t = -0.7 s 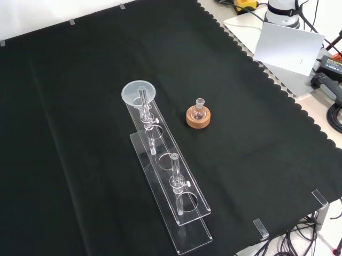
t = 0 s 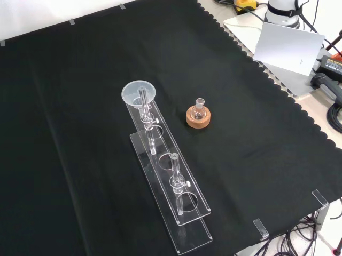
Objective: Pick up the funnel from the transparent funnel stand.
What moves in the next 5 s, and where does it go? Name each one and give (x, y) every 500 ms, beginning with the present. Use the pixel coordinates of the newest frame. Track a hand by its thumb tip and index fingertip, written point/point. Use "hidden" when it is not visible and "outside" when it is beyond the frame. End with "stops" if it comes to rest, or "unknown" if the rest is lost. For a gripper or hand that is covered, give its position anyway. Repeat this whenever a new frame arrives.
white five-fingered robot hand: outside outside outside (186, 22)/(122, 9) (184, 50)/(123, 39) (181, 68)/(119, 59) (173, 85)/(114, 81) (168, 100)/(110, 99) (171, 104)/(115, 106) (170, 106)/(115, 107) (164, 107)/(111, 107)

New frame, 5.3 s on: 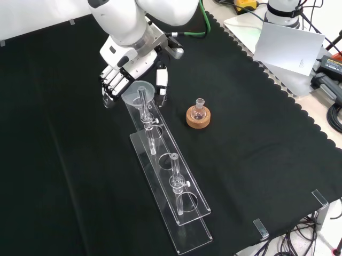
translucent plastic funnel: (138, 94) (137, 94) (137, 94) (137, 94) (137, 94) (137, 92) (138, 90) (139, 85) (141, 79) (140, 72) (139, 67)
white five-fingered robot hand: (161, 106)/(110, 106) (157, 104)/(112, 105) (156, 104)/(113, 104) (156, 103)/(113, 104) (155, 101)/(114, 102) (155, 99)/(114, 99) (156, 97)/(116, 98) (157, 93)/(116, 92) (160, 88)/(118, 84) (158, 81)/(117, 77) (157, 77)/(115, 71)

